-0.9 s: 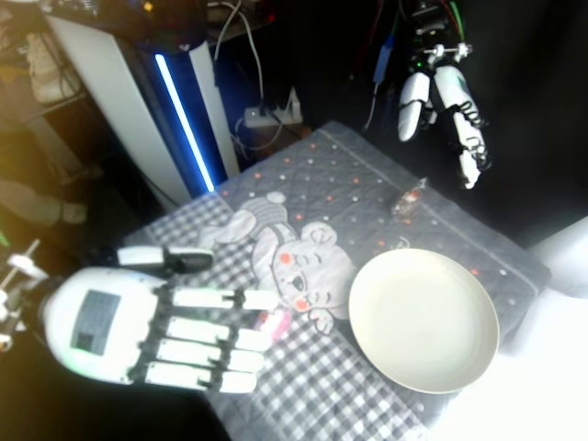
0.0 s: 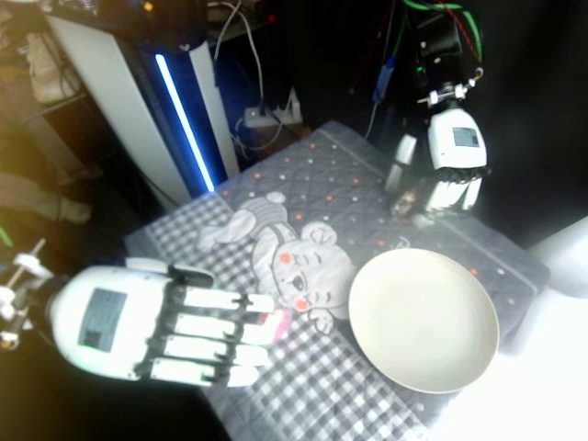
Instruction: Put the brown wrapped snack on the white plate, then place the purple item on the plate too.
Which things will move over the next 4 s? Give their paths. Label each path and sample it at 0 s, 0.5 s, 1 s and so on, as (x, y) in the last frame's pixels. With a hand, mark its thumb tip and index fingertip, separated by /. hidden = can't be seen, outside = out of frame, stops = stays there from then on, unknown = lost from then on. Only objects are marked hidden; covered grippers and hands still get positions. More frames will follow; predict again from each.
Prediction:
brown wrapped snack: (407, 201) (390, 266) (374, 331) (376, 332) (378, 333) (379, 333) (379, 333) hidden (379, 333)
pink-purple wrapped item: (273, 324) (273, 324) (273, 324) hidden hidden (268, 314) hidden (442, 287) (441, 286)
left robot hand: (212, 279)/(273, 303) (215, 279)/(276, 303) (218, 279)/(279, 302) (240, 294)/(291, 314) (262, 309)/(302, 326) (284, 307)/(311, 317) (385, 270)/(442, 270) (335, 245)/(459, 256) (226, 194)/(284, 153)
right robot hand: (390, 191)/(418, 220) (392, 214)/(437, 255) (395, 237)/(456, 290) (386, 198)/(441, 241) (377, 159)/(426, 192) (372, 154)/(417, 185) (364, 155)/(402, 185) (359, 134)/(396, 156) (372, 80)/(449, 94)

